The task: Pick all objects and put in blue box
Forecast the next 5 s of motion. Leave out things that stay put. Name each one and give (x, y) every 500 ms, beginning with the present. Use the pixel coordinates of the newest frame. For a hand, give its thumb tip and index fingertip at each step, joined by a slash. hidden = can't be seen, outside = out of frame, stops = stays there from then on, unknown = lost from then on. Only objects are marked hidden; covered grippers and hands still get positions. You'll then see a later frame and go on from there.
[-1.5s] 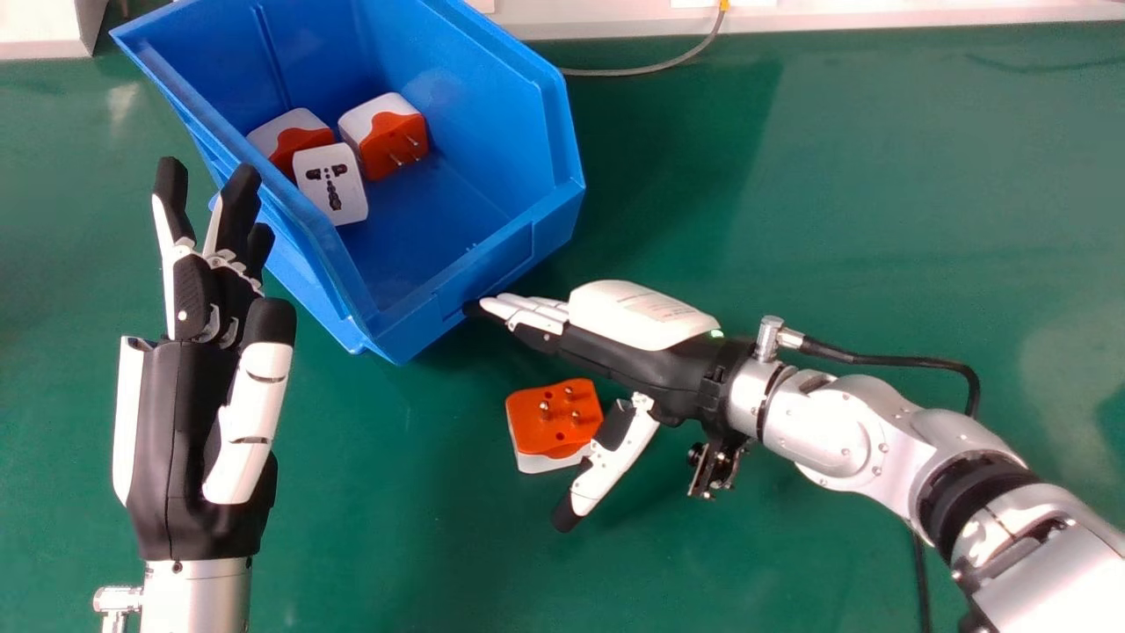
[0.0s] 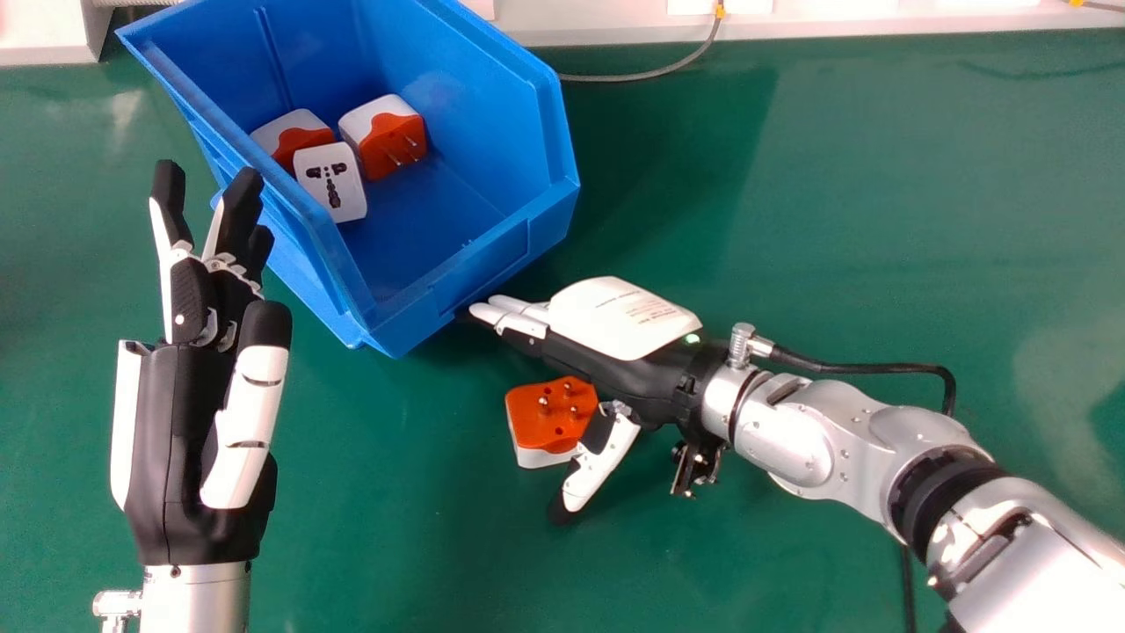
orange and white plug adapter: (554, 424) (555, 423) (556, 423) (559, 422) (570, 407) (603, 326) (583, 216) (537, 106) (439, 34) (383, 23) (388, 37)
left robot hand: (269, 308)/(251, 174) (268, 306)/(250, 173) (268, 305)/(249, 172) (267, 304)/(250, 171) (270, 301)/(250, 169) (275, 295)/(253, 164) (277, 295)/(254, 165) (281, 295)/(258, 165) stops
right robot hand: (556, 515)/(459, 315) (555, 505)/(476, 343) (554, 495)/(493, 371) (556, 487)/(508, 394) (564, 471)/(520, 379) (590, 389)/(555, 295) (561, 295)/(527, 172) (508, 198)/(473, 49) (405, 126)/(380, 0) (347, 106)/(327, 0) (348, 117)/(327, 0)

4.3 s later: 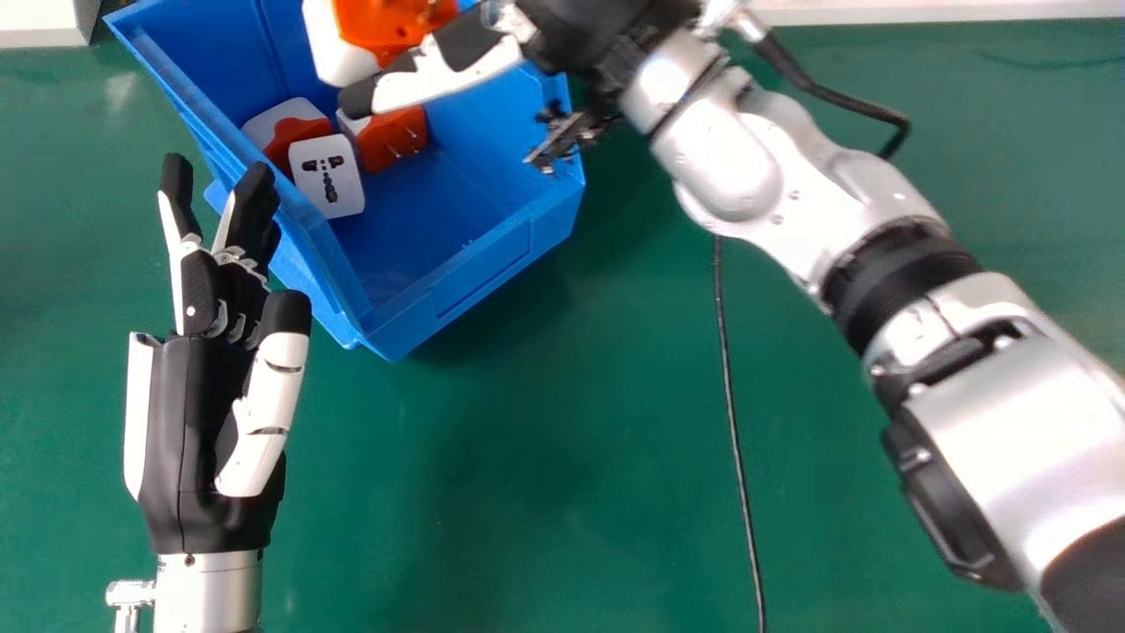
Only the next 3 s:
orange and white plug adapter: (381, 18) (386, 31) (397, 55) (403, 63) (404, 148) (384, 191) (363, 234)
right robot hand: (346, 102)/(327, 0) (347, 113)/(327, 0) (366, 125)/(336, 5) (374, 132)/(350, 18) (376, 186)/(348, 84) (375, 208)/(350, 48) (375, 230)/(351, 11)

